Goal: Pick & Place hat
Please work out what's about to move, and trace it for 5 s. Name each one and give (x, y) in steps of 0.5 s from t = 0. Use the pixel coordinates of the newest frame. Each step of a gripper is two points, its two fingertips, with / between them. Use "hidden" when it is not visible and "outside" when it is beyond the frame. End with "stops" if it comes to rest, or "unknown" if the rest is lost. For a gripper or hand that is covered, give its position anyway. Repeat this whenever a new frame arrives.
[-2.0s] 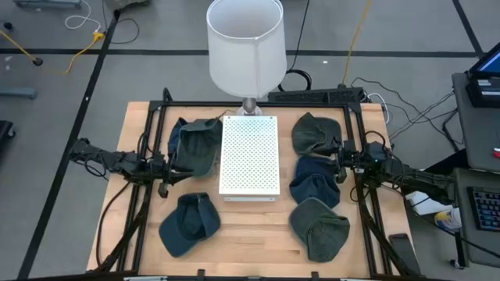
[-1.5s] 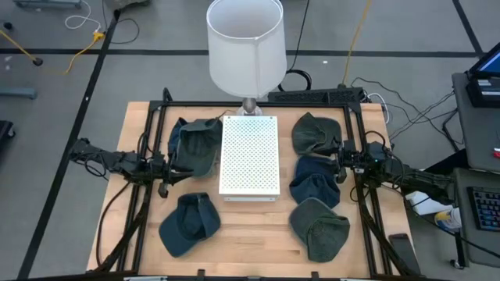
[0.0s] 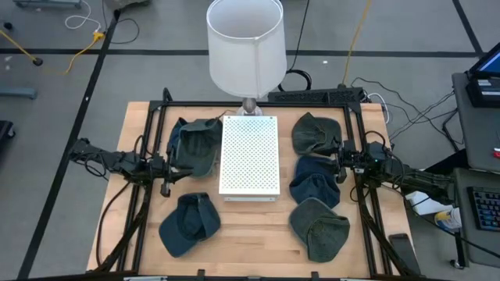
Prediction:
robot's left gripper: (192, 169)/(192, 173) (192, 168)/(192, 173) (187, 163)/(188, 167) (192, 173)/(194, 175) (190, 170)/(194, 171) (180, 164)/(184, 165) (177, 159)/(183, 161) (170, 153)/(181, 155) (164, 147)/(174, 148) (169, 151)/(178, 153) (174, 155)/(183, 156)

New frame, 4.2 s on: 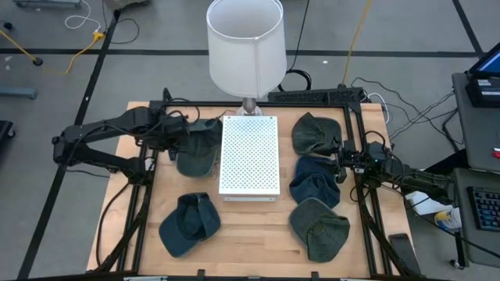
dark green cap: (198, 146) (198, 146) (199, 147) (199, 146) (197, 141) (196, 141) (199, 148) (214, 153) (239, 152) (264, 155) (271, 158)
robot's left gripper: (164, 147)/(174, 149) (171, 153)/(180, 155) (174, 155)/(183, 156) (177, 155)/(178, 155) (178, 151)/(178, 151) (172, 150)/(173, 150) (173, 157)/(174, 157) (185, 160)/(186, 160) (210, 162)/(210, 162) (235, 170)/(236, 170) (239, 174)/(239, 175)

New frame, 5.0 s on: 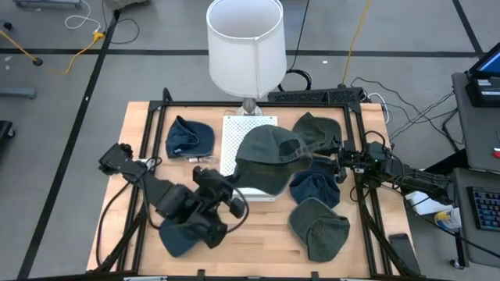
dark green cap: (271, 158) (280, 162) (286, 149) (290, 130) (290, 126) (289, 132) (286, 159) (280, 198) (279, 193) (277, 188) (277, 187)
robot's left gripper: (239, 174)/(239, 175) (240, 174)/(240, 174) (248, 160)/(249, 161) (250, 147)/(251, 148) (250, 146)/(251, 146) (250, 150)/(250, 150) (246, 163)/(246, 163) (236, 192)/(236, 192) (231, 193)/(231, 194) (235, 184)/(235, 185) (236, 182)/(236, 182)
robot's right gripper: (313, 163)/(312, 154) (313, 163)/(312, 154) (313, 163)/(312, 154) (313, 162)/(312, 155) (313, 158)/(313, 151) (322, 155)/(320, 146) (327, 140)/(324, 131) (320, 155)/(312, 146) (318, 166)/(306, 155) (304, 174)/(295, 159) (295, 186)/(288, 167)

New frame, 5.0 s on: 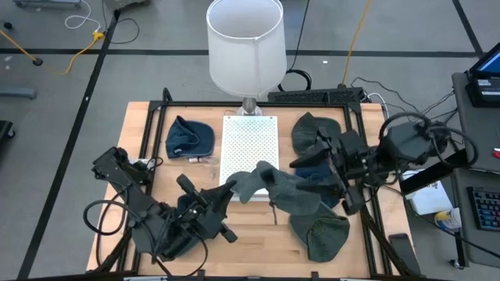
dark green cap: (277, 187) (275, 187) (274, 188) (275, 188) (289, 175) (295, 158) (275, 153) (262, 148) (254, 143) (251, 141) (248, 134)
robot's left gripper: (236, 182)/(236, 182) (236, 180)/(236, 180) (236, 180)/(236, 180) (234, 177)/(236, 179) (232, 195)/(237, 202) (221, 199)/(226, 206) (217, 191)/(222, 198) (195, 168)/(200, 175) (199, 169)/(203, 176) (203, 171)/(207, 178) (206, 169)/(210, 177)
robot's right gripper: (295, 186)/(288, 167) (294, 191)/(288, 171) (289, 193)/(285, 177) (298, 188)/(298, 187) (297, 156)/(298, 155) (293, 141)/(293, 139) (268, 142)/(268, 141) (254, 142)/(254, 141) (250, 135)/(250, 135) (248, 149)/(248, 148) (246, 138)/(246, 137)

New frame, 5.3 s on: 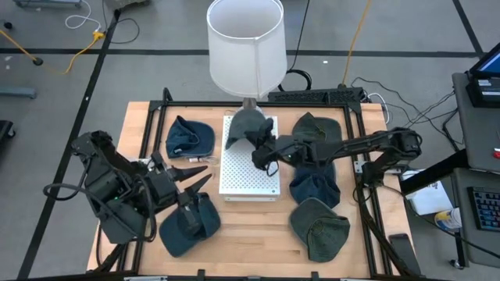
robot's left gripper: (208, 167)/(212, 174) (214, 167)/(217, 174) (213, 167)/(217, 174) (213, 168)/(217, 175) (213, 169)/(217, 176) (215, 171)/(218, 178) (217, 174)/(220, 181) (222, 172)/(225, 180) stops
robot's right gripper: (245, 133)/(245, 133) (245, 135)/(244, 133) (246, 144)/(245, 135) (251, 153)/(253, 143) (271, 168)/(277, 159) (281, 175)/(290, 166) (301, 140)/(311, 129) (330, 106)/(343, 96) (324, 110)/(331, 99) (326, 141)/(328, 130) (326, 151)/(327, 141)

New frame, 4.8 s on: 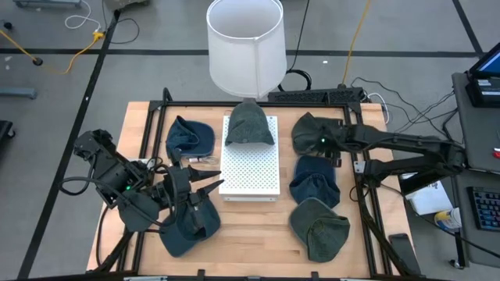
dark green cap: (316, 134) (316, 134) (316, 134) (320, 128) (330, 129) (328, 150) (312, 177) (298, 217) (276, 231) (260, 237) (257, 231)
robot's left gripper: (222, 172)/(225, 179) (222, 172)/(224, 179) (221, 171)/(224, 179) (221, 171)/(224, 179) (221, 171)/(224, 179) (221, 171)/(224, 179) (223, 177)/(225, 185) (225, 188)/(227, 195) (224, 211)/(224, 219) (225, 214)/(223, 229) (225, 219)/(223, 234)
robot's right gripper: (326, 147)/(327, 137) (326, 154)/(326, 145) (329, 146)/(329, 146) (335, 137)/(335, 137) (345, 141)/(345, 141) (338, 159)/(338, 158) (324, 189)/(324, 188) (314, 225)/(314, 225) (295, 244)/(295, 244) (288, 247)/(288, 247) (286, 239)/(286, 239)

